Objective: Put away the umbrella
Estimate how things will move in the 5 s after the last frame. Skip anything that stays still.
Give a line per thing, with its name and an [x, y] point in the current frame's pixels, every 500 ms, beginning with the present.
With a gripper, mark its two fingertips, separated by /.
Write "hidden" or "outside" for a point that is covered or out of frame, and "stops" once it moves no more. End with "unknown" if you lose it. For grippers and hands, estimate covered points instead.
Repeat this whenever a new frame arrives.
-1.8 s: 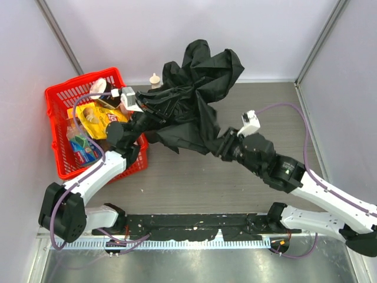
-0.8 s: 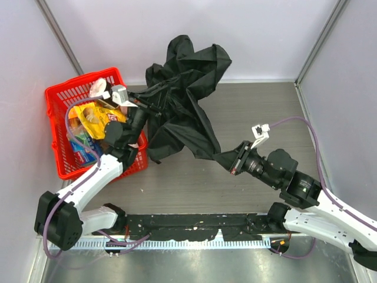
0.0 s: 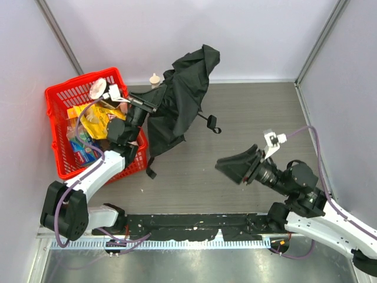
black folding umbrella: [181, 101] [183, 101] [196, 104] [203, 108] [210, 107] [217, 109] [212, 117] [215, 124] [207, 119] [208, 118] [210, 122]
robot's left gripper: [162, 85]/[164, 84] [165, 85]/[167, 86] [180, 87]/[180, 86] [189, 87]/[189, 87] [192, 89]/[193, 91] [203, 94]/[204, 95] [202, 97]/[203, 98] [206, 103]/[207, 104] [198, 97]/[200, 95] [199, 99]/[200, 97] [203, 106]/[204, 105]
robot's right gripper: [214, 165]/[216, 160] [193, 137]/[200, 137] [183, 149]/[191, 145] [217, 123]/[233, 112] [172, 150]/[186, 137] [173, 141]/[188, 130] [209, 150]/[225, 137] [202, 134]/[222, 122] [197, 162]/[199, 160] [192, 146]/[192, 146] [204, 147]/[206, 146]

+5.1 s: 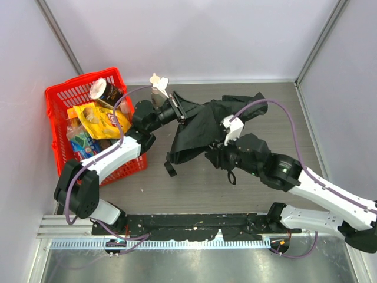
black folding umbrella: [211, 124] [209, 128] [208, 132] [209, 131] [217, 130] [217, 132] [210, 131] [216, 130] [212, 134] [215, 134] [220, 134]
robot's left gripper: [204, 107]/[205, 106] [204, 112]/[206, 113] [207, 115]/[207, 117] [211, 111]/[212, 112] [213, 113]/[214, 113] [216, 111]/[217, 112] [216, 110]/[216, 112] [218, 108]/[219, 109] [217, 111]/[218, 110] stops
robot's right gripper: [206, 154]/[211, 151] [212, 140]/[230, 132] [196, 150]/[211, 136] [193, 143]/[210, 132] [206, 140]/[226, 131] [204, 139]/[224, 128] [197, 140]/[216, 128] [199, 138]/[220, 129] [195, 143]/[214, 134] [195, 146]/[215, 137] [204, 143]/[226, 134]

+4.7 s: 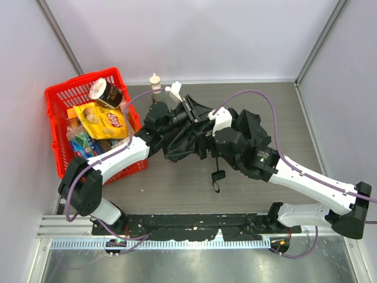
black folding umbrella: [217, 134] [222, 133] [225, 132] [229, 131] [236, 129] [244, 128] [251, 124] [270, 92] [238, 103] [215, 132] [212, 137]
robot's left gripper: [217, 113]/[219, 112] [220, 112]/[221, 111] [221, 114]/[221, 114] [218, 113]/[221, 116] [192, 119]/[204, 129] [201, 133]/[201, 133] [196, 139]/[197, 140] [162, 133]/[177, 137] [156, 145]/[170, 149] [154, 147]/[168, 150] [160, 153]/[172, 154]
robot's right gripper: [199, 143]/[221, 135] [205, 142]/[227, 133] [210, 140]/[216, 137] [211, 144]/[217, 139] [222, 136]/[229, 133] [223, 141]/[229, 138] [228, 148]/[234, 144] [246, 101]/[254, 98] [229, 115]/[232, 111] [214, 158]/[216, 152] [209, 162]/[212, 157]

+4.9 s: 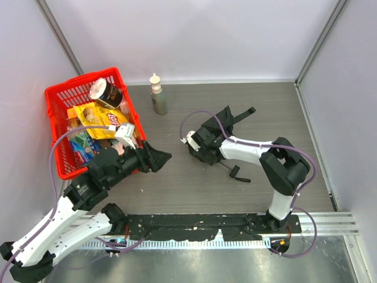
black folding umbrella: [213, 136] [210, 141] [207, 146] [219, 142] [233, 137] [234, 137] [233, 137] [230, 137] [225, 138] stops
red shopping basket of groceries: [96, 126] [96, 126] [96, 126] [96, 126] [96, 126] [95, 127] [86, 129] [70, 134] stops
robot's left gripper: [159, 152]/[172, 154] [174, 181]/[183, 176] [178, 183]/[187, 175] [181, 153]/[192, 147] [195, 140]/[209, 130] [196, 142]/[206, 131] [159, 151]/[170, 143] [150, 149]/[166, 139] [187, 151]/[200, 137] [191, 152]/[202, 137] [199, 147]/[209, 133]
robot's right gripper: [209, 162]/[212, 157] [196, 166]/[199, 163] [192, 169]/[196, 166] [213, 161]/[217, 158] [223, 156]/[228, 154] [223, 154]/[227, 152] [222, 153]/[226, 151] [220, 154]/[224, 151] [214, 156]/[218, 153] [213, 157]/[217, 154] [211, 158]/[215, 155]

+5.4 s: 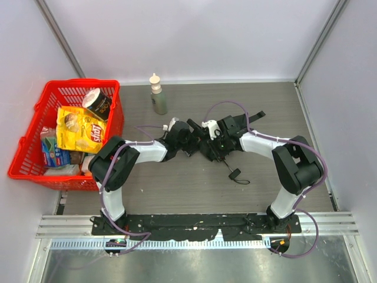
black folding umbrella: [222, 138] [221, 137] [220, 137] [219, 140] [220, 141] [219, 143] [215, 148] [212, 149] stops
robot's left gripper: [199, 147]/[209, 133] [198, 149]/[208, 135] [198, 150]/[207, 135] [197, 157]/[206, 140] [200, 150]/[203, 145] [197, 152]/[200, 147] [194, 155]/[198, 149] [191, 156]/[195, 151] [186, 157]/[190, 152] [183, 157]/[188, 152] [186, 156]/[198, 143]
robot's right gripper: [211, 158]/[215, 155] [211, 158]/[214, 155] [209, 157]/[213, 154] [210, 161]/[213, 157] [208, 162]/[211, 158] [205, 162]/[212, 156] [194, 157]/[205, 150] [192, 164]/[202, 154] [188, 166]/[197, 157] [188, 163]/[193, 159] [193, 159]/[198, 158]

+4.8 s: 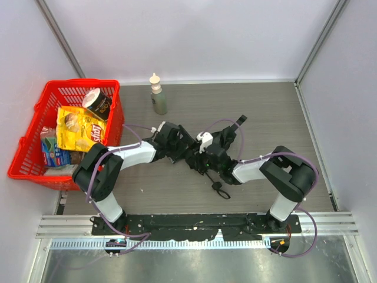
robot's left gripper: [184, 156]/[197, 143] [188, 158]/[199, 144] [189, 162]/[199, 146] [193, 157]/[200, 146] [194, 155]/[197, 151] [193, 158]/[196, 153] [193, 159]/[196, 155] [191, 159]/[195, 154] [181, 157]/[193, 142] [186, 157]/[196, 143] [192, 154]/[198, 144]
robot's right gripper: [191, 161]/[195, 159] [197, 159]/[200, 158] [197, 159]/[200, 159] [196, 159]/[199, 159] [196, 160]/[200, 159] [190, 167]/[201, 156] [193, 167]/[203, 157] [197, 164]/[202, 159] [194, 160]/[200, 156] [193, 158]/[197, 156] [193, 157]/[195, 157]

